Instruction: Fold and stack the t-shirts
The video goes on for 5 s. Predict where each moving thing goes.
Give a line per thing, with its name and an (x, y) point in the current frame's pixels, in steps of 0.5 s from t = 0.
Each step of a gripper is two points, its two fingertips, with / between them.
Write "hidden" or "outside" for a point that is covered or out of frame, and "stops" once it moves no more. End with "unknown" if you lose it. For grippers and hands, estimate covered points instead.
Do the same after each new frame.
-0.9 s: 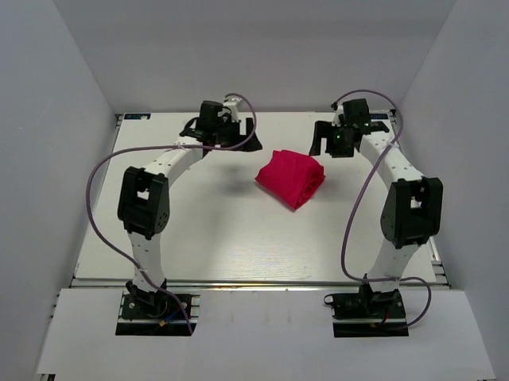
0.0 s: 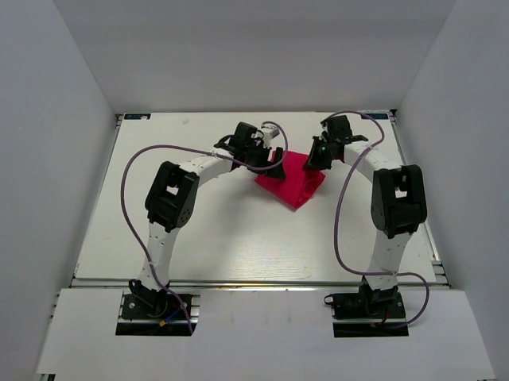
folded red t-shirt: (291, 179) (294, 179) (296, 179) (296, 179) (295, 178) (296, 178) (294, 178) (293, 179) (293, 179) (271, 174) (215, 153)
robot's left gripper: (269, 172)/(285, 177) (270, 177)/(285, 184) (268, 178)/(284, 185) (266, 163)/(283, 171) (288, 183)/(299, 195) (285, 192)/(294, 202) (279, 142)/(295, 154) (267, 163)/(283, 173) (281, 172)/(284, 174) (264, 169)/(264, 169) (185, 145)/(185, 145)
robot's right gripper: (304, 168)/(304, 168) (311, 168)/(311, 168) (318, 168)/(339, 173) (306, 148)/(325, 152) (299, 162)/(312, 170) (300, 161)/(311, 169) (313, 130)/(329, 131) (326, 149)/(346, 152) (328, 153)/(349, 156) (331, 165)/(353, 169) (331, 167)/(353, 171)

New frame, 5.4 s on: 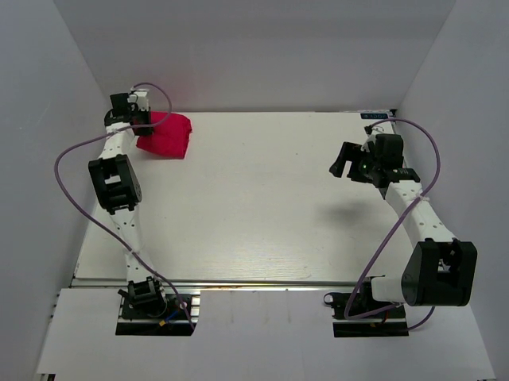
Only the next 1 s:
folded red t-shirt: (165, 135) (151, 130) (151, 132)
robot's left gripper: (153, 130)/(153, 130) (139, 126)/(139, 126) (123, 128)/(144, 127)

